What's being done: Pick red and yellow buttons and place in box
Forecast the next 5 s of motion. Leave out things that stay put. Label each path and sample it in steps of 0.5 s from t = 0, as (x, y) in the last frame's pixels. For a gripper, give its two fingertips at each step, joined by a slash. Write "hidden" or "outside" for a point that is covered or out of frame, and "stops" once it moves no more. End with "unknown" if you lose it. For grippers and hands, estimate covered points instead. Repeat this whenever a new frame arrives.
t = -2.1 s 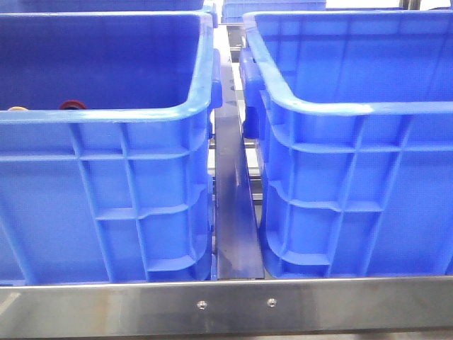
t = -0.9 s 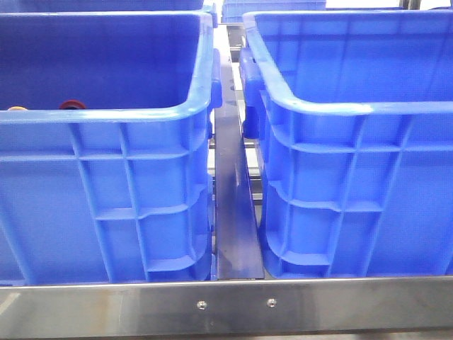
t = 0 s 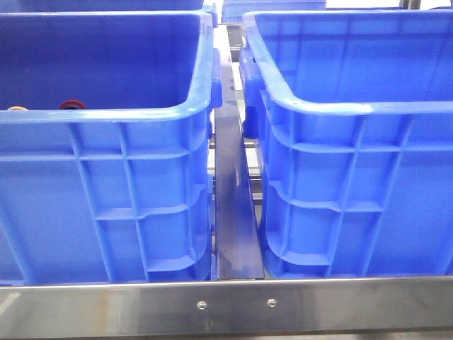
red push button: (72, 113) (72, 113) (72, 113) (72, 113) hidden hidden hidden (74, 31) hidden hidden hidden
left gripper: outside outside (20, 80)/(106, 74) (31, 112)/(111, 110) (40, 121)/(102, 119) (49, 131)/(94, 129) (57, 122)/(86, 120) (59, 58)/(86, 55) outside outside outside

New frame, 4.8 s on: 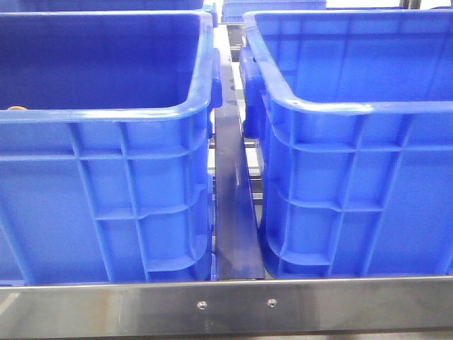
red push button: hidden hidden hidden hidden hidden hidden hidden hidden hidden (410, 2) (394, 42)

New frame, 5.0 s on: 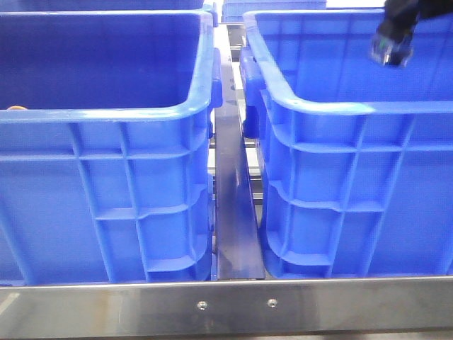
red push button: (394, 42) (365, 96) hidden (369, 103) stops
right gripper: (386, 21)/(408, 28) (353, 82)/(376, 86) (350, 98)/(379, 102) (348, 93)/(401, 91) outside outside outside outside outside outside outside

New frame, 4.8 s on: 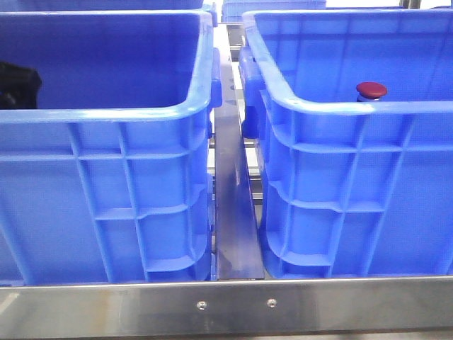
left gripper: (0, 131)/(21, 136) (0, 116)/(11, 120) (0, 101)/(1, 103) (0, 18)/(2, 21) outside outside outside outside outside outside outside

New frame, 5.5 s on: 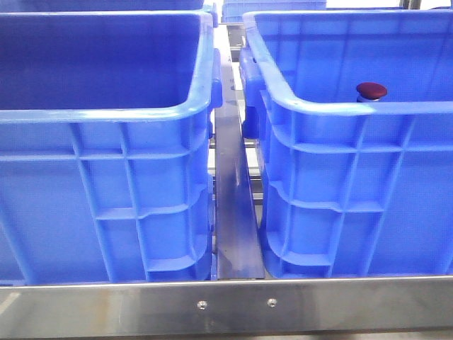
yellow push button: hidden hidden (444, 96) (447, 99) (448, 104) hidden (451, 103) stops
right gripper: outside outside (431, 72)/(452, 79) (436, 77)/(452, 84) (434, 86)/(452, 92) (430, 94)/(452, 99) (425, 92)/(452, 97) outside outside outside outside

